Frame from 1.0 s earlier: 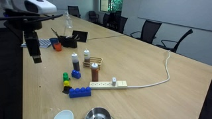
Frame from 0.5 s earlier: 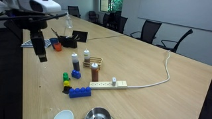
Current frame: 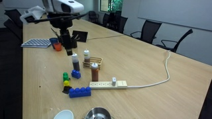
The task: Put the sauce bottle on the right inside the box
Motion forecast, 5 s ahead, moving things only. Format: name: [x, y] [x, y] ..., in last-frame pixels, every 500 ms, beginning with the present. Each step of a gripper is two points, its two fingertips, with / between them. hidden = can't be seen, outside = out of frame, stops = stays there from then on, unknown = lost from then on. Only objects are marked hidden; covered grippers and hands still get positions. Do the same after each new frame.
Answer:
red sauce squeeze bottle: [95, 72] [95, 72] [95, 72] [95, 72] [95, 72] [95, 72] [95, 72] [95, 72] [95, 72] [95, 72] [96, 62]
gripper: [71, 55]/[68, 46] [76, 55]/[74, 47] [80, 58]/[77, 50] [92, 61]/[88, 53] [96, 66]/[92, 58] [99, 69]/[95, 62] [96, 70]/[94, 63] [97, 72]/[95, 65] [95, 74]/[94, 68] [95, 73]/[94, 69] [96, 61]/[94, 58]

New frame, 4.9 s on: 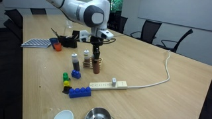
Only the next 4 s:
red sauce squeeze bottle: [96, 64] [96, 48] [98, 48] [97, 50] [94, 54] [93, 55] [92, 57] [92, 59] [93, 59]
gripper: [95, 64]/[94, 60] [97, 47]/[95, 44] [98, 46]/[96, 44] [98, 48]/[95, 46] [94, 53]/[92, 51] [94, 53]/[91, 51] [93, 56]/[90, 54] [93, 59]/[90, 56] [95, 56]/[89, 52]

